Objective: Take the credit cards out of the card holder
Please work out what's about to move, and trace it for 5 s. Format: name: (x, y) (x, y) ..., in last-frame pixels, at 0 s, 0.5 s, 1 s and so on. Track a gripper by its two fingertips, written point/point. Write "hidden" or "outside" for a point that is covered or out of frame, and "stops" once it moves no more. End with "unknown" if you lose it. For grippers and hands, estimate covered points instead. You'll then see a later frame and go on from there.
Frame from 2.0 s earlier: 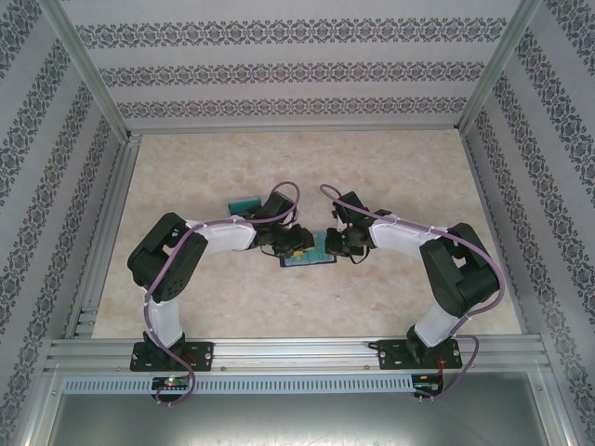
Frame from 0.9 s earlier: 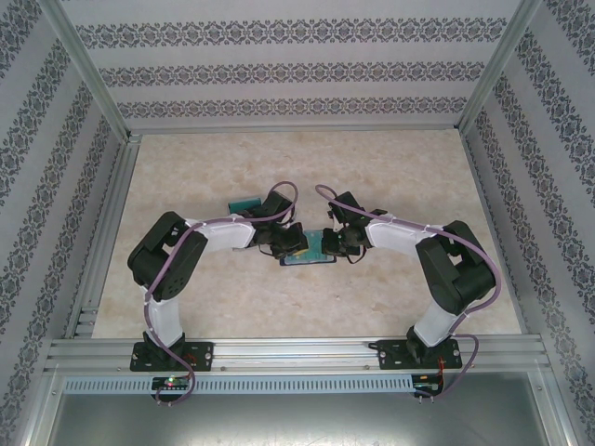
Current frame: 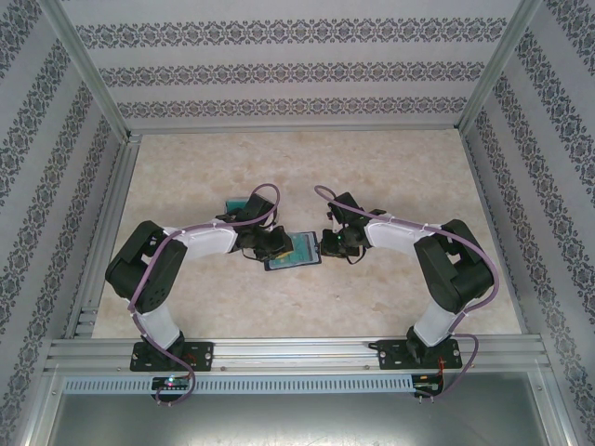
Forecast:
teal credit card: (292, 248) (294, 247) (294, 247) (294, 247) (295, 247) (292, 248) (290, 249) (279, 242) (268, 235) (258, 228) (250, 221)
robot's left gripper: (289, 252)/(292, 250) (288, 254)/(293, 251) (288, 255)/(293, 252) (292, 253)/(295, 251) (294, 253)/(296, 252) (295, 252)/(295, 252) (286, 255)/(286, 255) (279, 254)/(279, 254) (269, 252)/(269, 252) (250, 227)/(251, 227) (235, 206)/(235, 206)
robot's right gripper: (325, 252)/(328, 252) (319, 245)/(323, 246) (312, 244)/(316, 244) (313, 247)/(316, 247) (313, 247)/(316, 247) (314, 246)/(316, 247) (314, 246)/(317, 247) (314, 246)/(317, 247) (315, 246)/(318, 246) (308, 227)/(326, 229) (310, 213)/(338, 217)

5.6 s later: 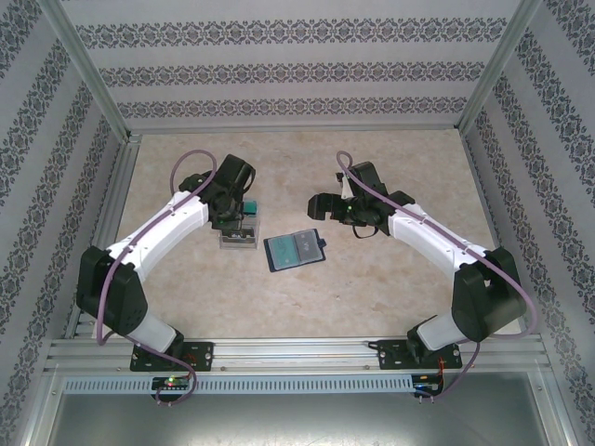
robot's left gripper: (235, 215)/(235, 214) (242, 214)/(242, 213) (243, 207)/(243, 207) (242, 208)/(242, 208) (242, 208)/(243, 199) (244, 204)/(248, 189) (255, 226)/(266, 215) (273, 257)/(276, 255) (274, 267)/(276, 266) stops
robot's right gripper: (313, 210)/(341, 214) (316, 209)/(344, 215) (319, 212)/(347, 217) (319, 212)/(347, 217) (319, 212)/(347, 217) (318, 213)/(345, 218) (314, 231)/(326, 232) (312, 250)/(324, 250) (310, 250)/(322, 250) (308, 251)/(320, 252) (309, 247)/(321, 247)

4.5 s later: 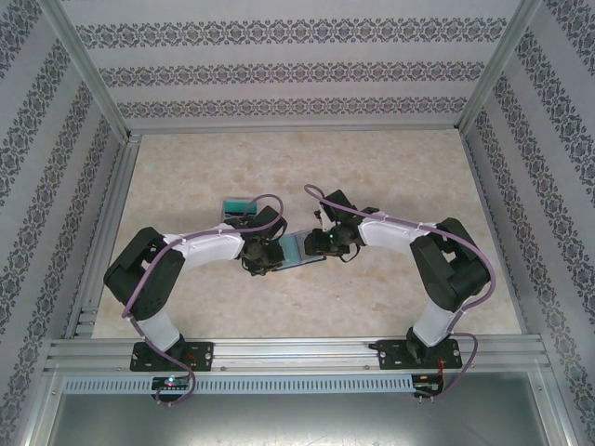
robot's left gripper: (274, 267)/(277, 266) (274, 267)/(276, 266) (274, 267)/(276, 266) (274, 267)/(276, 266) (274, 267)/(276, 266) (274, 267)/(276, 266) (269, 262)/(272, 261) (285, 250)/(287, 250) (286, 257)/(288, 256) (287, 256)/(289, 256) (287, 252)/(290, 251)
robot's right gripper: (308, 251)/(320, 252) (309, 247)/(321, 247) (308, 249)/(320, 250) (304, 251)/(315, 251) (298, 249)/(309, 251) (285, 239)/(295, 243) (286, 235)/(295, 239) (310, 239)/(317, 240) (312, 246)/(319, 247) stops

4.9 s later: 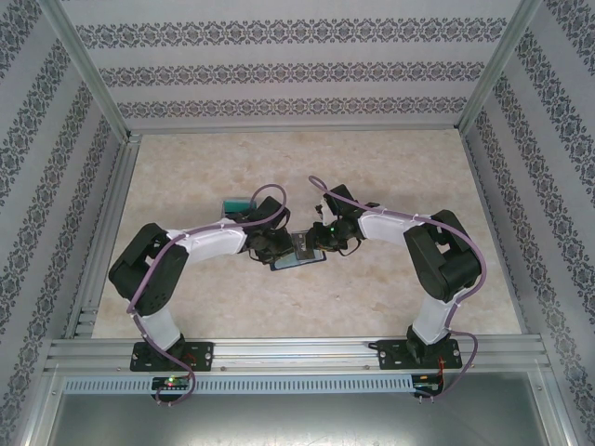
black credit card: (304, 246) (304, 246) (304, 246) (304, 246) (299, 247) (296, 247) (296, 247) (296, 247) (287, 249) (270, 247) (257, 228)
robot's left gripper: (287, 254)/(289, 252) (293, 248)/(295, 246) (292, 249)/(296, 247) (293, 251)/(296, 250) (290, 251)/(290, 250) (282, 252)/(283, 252) (286, 255)/(291, 252) (291, 254)/(291, 254) (282, 255)/(282, 255) (267, 254)/(268, 254) (252, 228)/(253, 228)
robot's right gripper: (308, 246)/(315, 247) (308, 246)/(315, 247) (308, 246)/(315, 247) (308, 246)/(315, 247) (307, 246)/(314, 247) (307, 246)/(314, 247) (306, 247)/(312, 248) (306, 247)/(312, 248) (306, 247)/(312, 248) (306, 247)/(312, 248) (309, 229)/(325, 232)

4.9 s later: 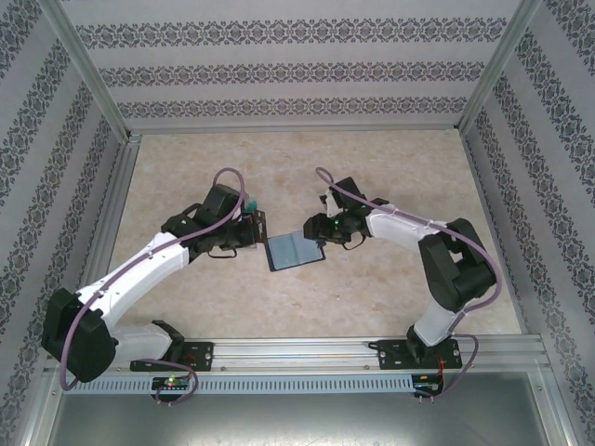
dark blue card holder: (295, 250) (295, 250) (295, 250) (295, 250) (295, 250) (295, 250) (295, 250) (295, 250) (295, 250) (298, 250) (308, 252)
black credit card: (257, 228) hidden hidden hidden hidden hidden hidden (239, 232) (239, 232) (239, 232) hidden
robot's left gripper: (257, 234)/(257, 234) (240, 226)/(240, 226) (227, 237)/(227, 237) (232, 234)/(232, 234) (229, 237)/(229, 238) (230, 234)/(230, 238) (230, 220)/(232, 232) (221, 184)/(245, 208) (199, 201)/(235, 199) (222, 239)/(247, 228) (263, 253)/(282, 246)
robot's right gripper: (307, 235)/(321, 238) (313, 214)/(340, 219) (321, 212)/(348, 217) (321, 213)/(348, 218) (321, 214)/(348, 219) (322, 215)/(349, 220) (322, 216)/(349, 222) (314, 225)/(341, 230) (308, 239)/(318, 239) (311, 253)/(318, 253) (325, 258)/(333, 258)

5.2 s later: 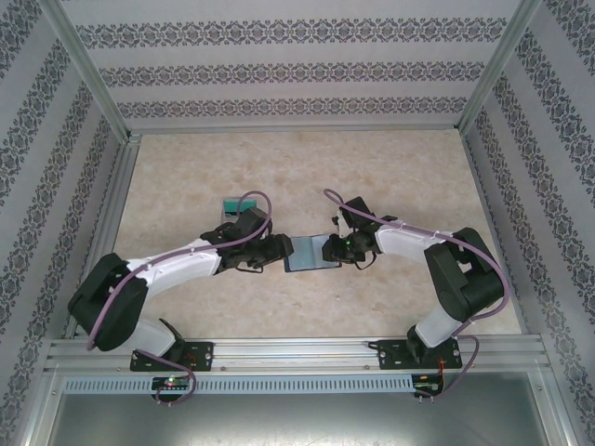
robot's left gripper: (273, 257)/(290, 250) (289, 255)/(303, 249) (292, 255)/(305, 250) (290, 256)/(304, 251) (298, 255)/(312, 250) (314, 243)/(328, 239) (315, 245)/(329, 241) (331, 244)/(344, 241) (314, 244)/(321, 242) (298, 254)/(306, 251) (295, 257)/(303, 255)
robot's right gripper: (326, 257)/(333, 258) (325, 257)/(333, 258) (325, 257)/(333, 258) (325, 257)/(333, 258) (325, 257)/(333, 258) (331, 253)/(340, 255) (334, 252)/(343, 254) (350, 243)/(359, 246) (343, 248)/(347, 249) (339, 249)/(346, 251) (334, 249)/(343, 251)

